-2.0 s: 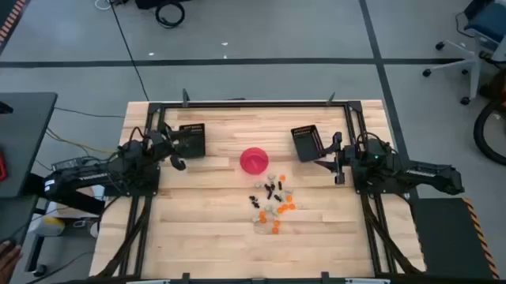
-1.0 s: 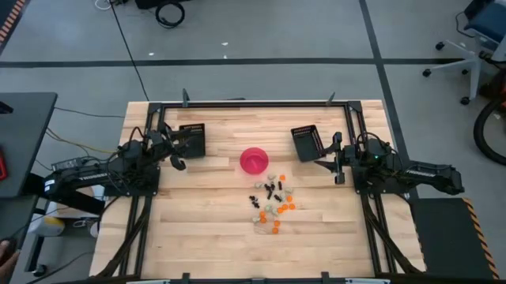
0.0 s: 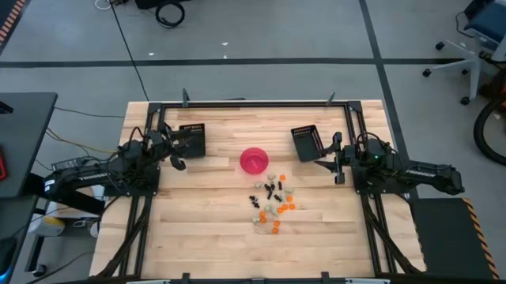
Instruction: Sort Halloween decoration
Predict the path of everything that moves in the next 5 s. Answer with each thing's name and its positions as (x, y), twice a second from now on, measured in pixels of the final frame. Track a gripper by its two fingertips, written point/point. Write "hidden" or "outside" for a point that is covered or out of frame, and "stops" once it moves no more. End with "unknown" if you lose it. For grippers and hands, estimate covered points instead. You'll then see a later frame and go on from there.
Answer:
robot's left gripper: (192, 131)/(195, 138) (192, 131)/(195, 138) (193, 132)/(195, 137) (189, 129)/(191, 134) (198, 144)/(199, 151) (210, 152)/(210, 159) (209, 146)/(211, 155) stops
robot's right gripper: (314, 161)/(313, 153) (314, 161)/(313, 153) (314, 161)/(313, 153) (316, 155)/(316, 146) (315, 146)/(315, 140) (299, 163)/(300, 156) (288, 180)/(287, 171) (286, 196)/(283, 184) (289, 194)/(287, 185) (289, 193)/(288, 189) (288, 179)/(288, 175)

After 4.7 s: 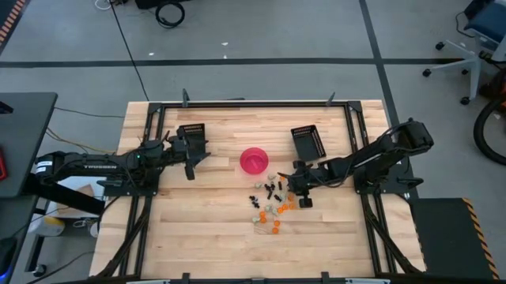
robot's right gripper: (290, 190)/(289, 186) (287, 163)/(288, 160) (303, 139)/(305, 135) (302, 142)/(305, 139) (301, 143)/(305, 138) (279, 149)/(281, 142) (277, 172)/(277, 163) (275, 179)/(275, 168) (271, 182)/(272, 171) (271, 180)/(272, 174) (276, 165)/(278, 160)

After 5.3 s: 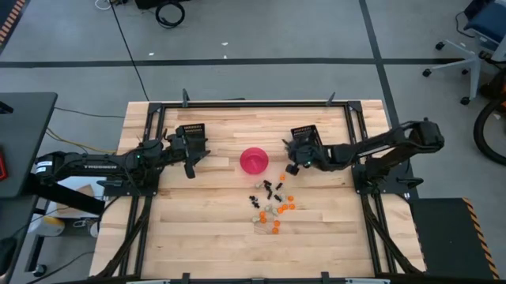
black toy bone: (279, 186) (279, 186) (279, 186) (279, 186) (279, 186) (279, 186) (279, 186) hidden (261, 162) (258, 163) (257, 164)
robot's right gripper: (287, 147)/(289, 143) (306, 144)/(309, 141) (304, 152)/(309, 147) (290, 147)/(295, 139) (281, 171)/(281, 163) (279, 192)/(278, 182) (278, 188)/(278, 184) (271, 174)/(271, 172) (260, 163)/(260, 160) (257, 164)/(258, 157) (266, 182)/(266, 174)

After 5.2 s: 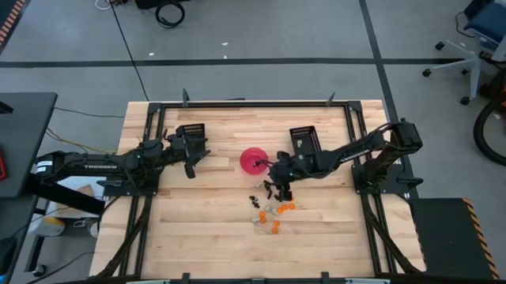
robot's right gripper: (269, 184)/(269, 175) (268, 187)/(269, 175) (266, 189)/(268, 178) (268, 186)/(268, 181) (267, 182)/(268, 178) (269, 185)/(270, 178) (268, 185)/(269, 179) (270, 182)/(270, 179) (267, 175)/(267, 172) (261, 162)/(262, 158) (267, 174)/(267, 167)

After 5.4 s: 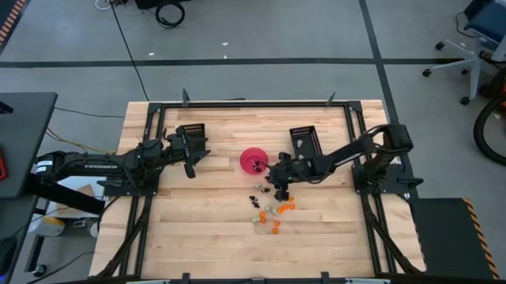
robot's right gripper: (269, 182)/(270, 174) (269, 181)/(270, 176) (269, 182)/(269, 179) (265, 174)/(265, 172) (262, 167)/(261, 160) (262, 191)/(261, 184) (265, 195)/(265, 188) (266, 192)/(266, 191) (259, 171)/(259, 169) (253, 166)/(253, 160) (260, 168)/(260, 160)

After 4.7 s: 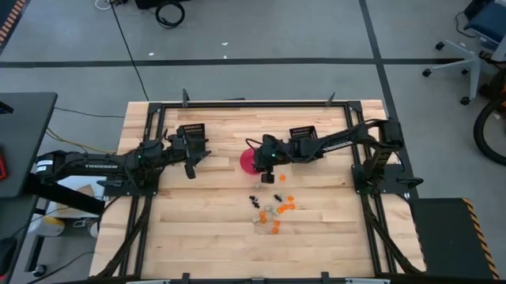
robot's left gripper: (209, 142)/(211, 151) (211, 148)/(212, 157) (211, 148)/(212, 157) (211, 148)/(212, 157) (211, 147)/(212, 156) (212, 151)/(214, 160) (221, 154)/(222, 163) stops
robot's right gripper: (253, 166)/(254, 158) (270, 174)/(270, 166) (281, 182)/(281, 173) (282, 181)/(283, 175) (274, 177)/(274, 173) (268, 176)/(268, 172) (276, 167)/(277, 161) (275, 165)/(277, 156) (277, 165)/(278, 159) (281, 169)/(283, 160) (283, 171)/(285, 163)

